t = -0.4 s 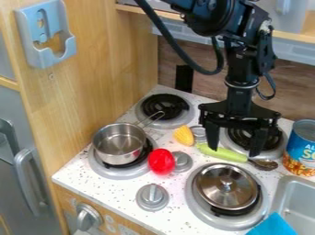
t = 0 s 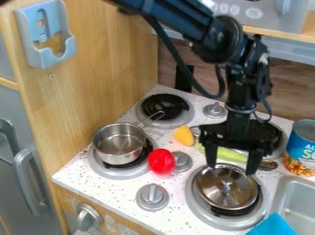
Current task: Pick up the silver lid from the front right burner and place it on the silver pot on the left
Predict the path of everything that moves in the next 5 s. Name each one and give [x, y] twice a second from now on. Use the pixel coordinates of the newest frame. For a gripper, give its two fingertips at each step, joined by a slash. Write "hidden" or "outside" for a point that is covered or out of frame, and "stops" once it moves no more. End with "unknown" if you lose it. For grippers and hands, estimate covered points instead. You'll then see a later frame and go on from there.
silver lid: [227, 186] [227, 186] [227, 186] [226, 187] [223, 187] [221, 187] [202, 169] [182, 156] [162, 143] [145, 133] [141, 134]
black robot gripper: [211, 167]/[250, 175] [209, 172]/[245, 179] [206, 176]/[241, 182] [208, 181]/[236, 186] [213, 186]/[230, 190] [213, 186]/[227, 189] [193, 170]/[207, 171] [174, 158]/[188, 158] [155, 145]/[168, 144] [139, 135]/[151, 134] [136, 136]/[147, 135]

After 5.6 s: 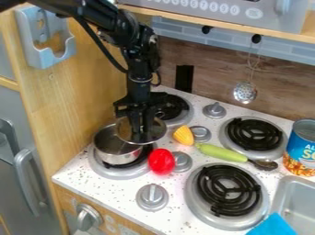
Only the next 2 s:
silver lid: [141, 129] [143, 125] [141, 128] [138, 133] [135, 138]
black robot gripper: [136, 131]/[147, 130] [140, 127]/[149, 125] [137, 131]/[146, 128] [134, 136]/[144, 134] [131, 141]/[141, 138]

